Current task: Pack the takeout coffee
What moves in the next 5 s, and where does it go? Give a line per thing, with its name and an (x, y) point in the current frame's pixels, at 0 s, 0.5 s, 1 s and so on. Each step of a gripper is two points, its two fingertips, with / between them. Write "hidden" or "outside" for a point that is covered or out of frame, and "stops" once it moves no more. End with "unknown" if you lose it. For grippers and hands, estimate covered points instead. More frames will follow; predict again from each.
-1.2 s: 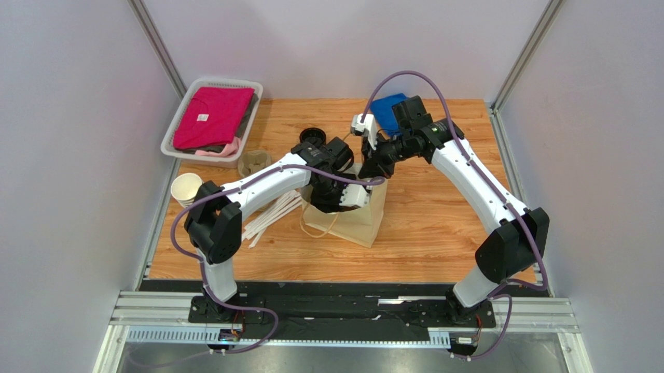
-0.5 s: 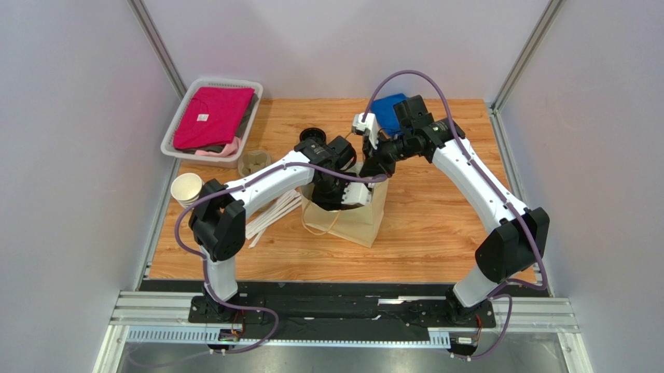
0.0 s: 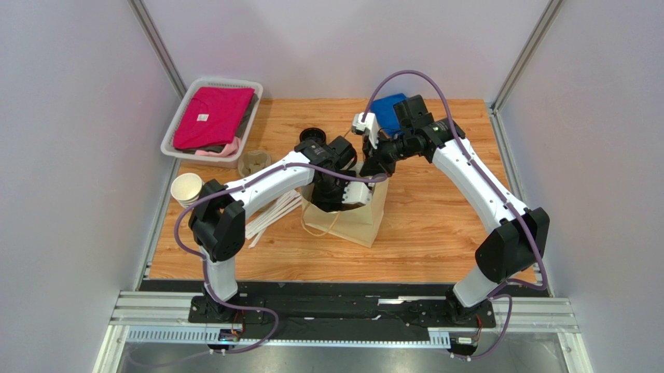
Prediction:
brown paper bag: (347, 206) (345, 204) (344, 202) (343, 202) (344, 203) (345, 203) (354, 197) (372, 187) (381, 188) stops
robot's left gripper: (329, 192)/(323, 218) (329, 189)/(323, 215) (332, 182)/(326, 209) (331, 181)/(326, 209) (331, 176)/(327, 204) (332, 167)/(329, 197) (304, 120)/(317, 149) (282, 168)/(293, 181) (293, 192)/(297, 196) (299, 200)/(302, 203) (300, 203)/(303, 207)
robot's right gripper: (361, 174)/(361, 174) (361, 169)/(361, 169) (363, 164)/(363, 164) (363, 164)/(363, 164) (363, 165)/(363, 165) (364, 166)/(364, 166) (370, 164)/(370, 164) (396, 161)/(396, 161) (411, 168)/(411, 168) stops

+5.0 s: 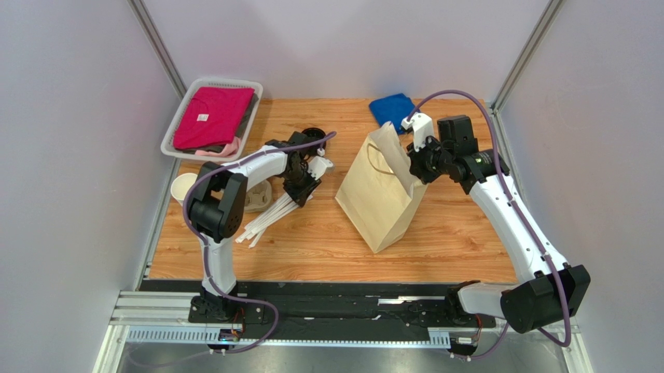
white wrapped straw: (280, 217) (280, 217) (288, 213) (309, 174) (344, 116) (370, 98) (388, 106) (390, 117) (390, 159) hidden hidden
robot's left gripper: (300, 203)/(303, 206) (302, 206)/(302, 206) (307, 202)/(307, 202) (322, 161)/(322, 161) (358, 93)/(358, 93) (379, 70)/(379, 70) (392, 81)/(392, 81) (387, 80)/(394, 96) (323, 91)/(338, 109) (304, 115)/(322, 132) (285, 120)/(306, 135)
robot's right gripper: (412, 171)/(412, 171) (412, 171)/(412, 171) (412, 174)/(412, 174) (409, 175)/(409, 175) (404, 182)/(419, 171) (412, 149)/(437, 132) (388, 101)/(408, 84) (385, 98)/(385, 98) (379, 150)/(379, 150) (374, 180)/(380, 171) (375, 148)/(398, 126)

